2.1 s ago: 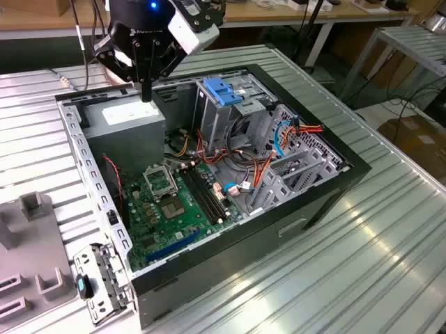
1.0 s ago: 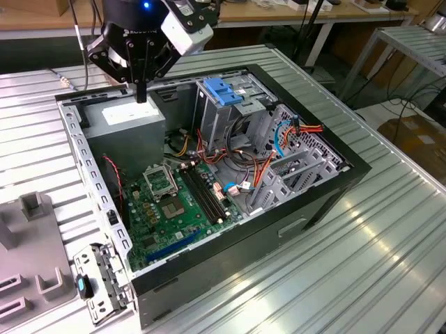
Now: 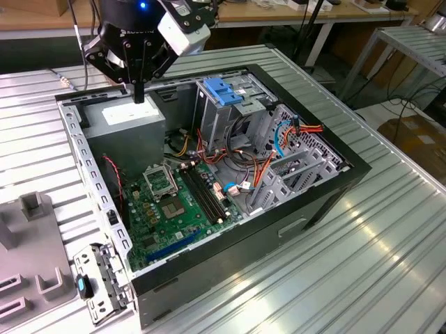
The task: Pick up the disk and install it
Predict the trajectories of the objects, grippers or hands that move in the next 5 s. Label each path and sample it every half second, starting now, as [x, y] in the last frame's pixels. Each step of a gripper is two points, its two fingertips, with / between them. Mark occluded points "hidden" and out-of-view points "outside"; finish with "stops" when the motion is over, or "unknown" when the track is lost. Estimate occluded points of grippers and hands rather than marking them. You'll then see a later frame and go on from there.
gripper: [141, 101]/[140, 101] [139, 102]/[139, 102] [137, 102]/[136, 102] [135, 103]/[134, 103] [133, 103]/[132, 103] [131, 104]/[130, 104] [129, 104]/[128, 104] [127, 105]/[126, 105] [124, 105]/[124, 105] [122, 106]/[122, 106] [120, 106]/[120, 106]

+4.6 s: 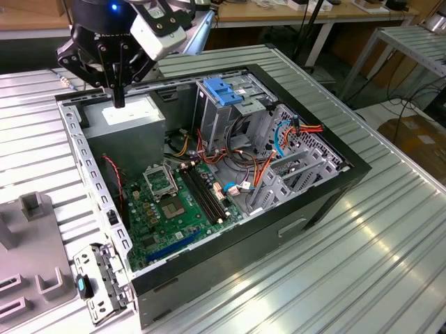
gripper: [122, 106]/[121, 106] [120, 106]/[119, 106] [117, 107]/[117, 107] [115, 107]/[114, 108] [113, 108]/[112, 108] [110, 108]/[110, 108] [109, 109]/[108, 109] [107, 109]/[106, 109] [105, 110]/[104, 110] [103, 110]/[103, 110] [101, 111]/[100, 111]

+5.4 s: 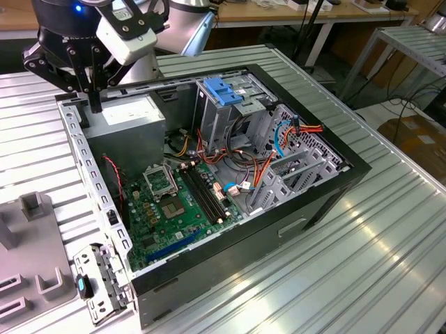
gripper: [99, 111]/[99, 111] [97, 111]/[96, 112] [94, 112]/[94, 112] [92, 112]/[92, 112] [90, 113]/[90, 113] [87, 113]/[87, 114] [85, 114]/[84, 114] [83, 114]/[82, 115] [80, 115]/[80, 115] [77, 116]/[77, 116] [74, 116]/[74, 116]

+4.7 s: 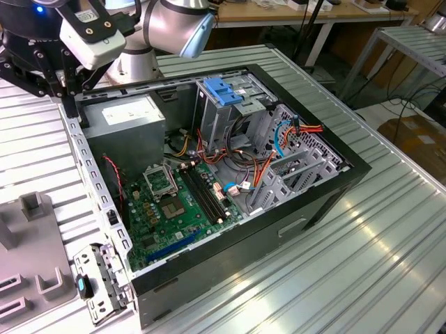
gripper: [76, 116]/[76, 116] [73, 117]/[72, 117] [70, 117]/[70, 117] [68, 118]/[67, 118] [65, 118]/[65, 118] [63, 119]/[62, 119] [58, 120]/[58, 120] [55, 121]/[54, 121] [52, 121]/[51, 121] [49, 122]/[49, 122] [47, 122]/[46, 123]

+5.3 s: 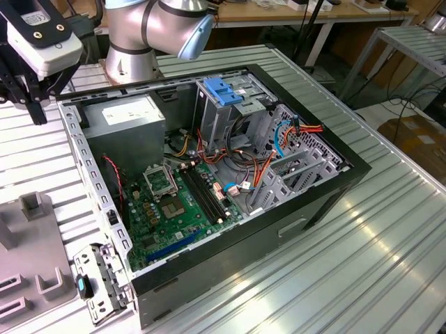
gripper: [45, 123]/[44, 123] [42, 123]/[42, 124] [40, 124]/[40, 124] [38, 125]/[37, 125] [35, 125]/[34, 125] [31, 126]/[30, 126] [29, 127]/[28, 127] [26, 127]/[25, 127] [23, 128]/[23, 128] [20, 129]/[19, 129] [17, 129]/[16, 129]

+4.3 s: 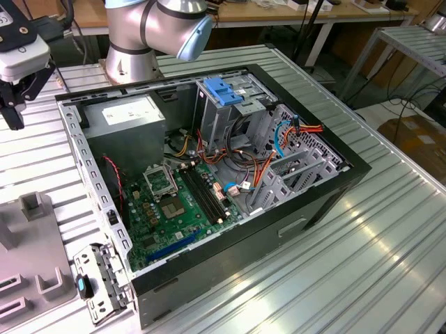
gripper: [22, 128]/[21, 128] [18, 129]/[18, 129] [15, 130]/[14, 130] [12, 131]/[11, 131] [8, 131]/[7, 132] [4, 132]/[3, 133] [1, 133]/[0, 133] outside outside outside outside

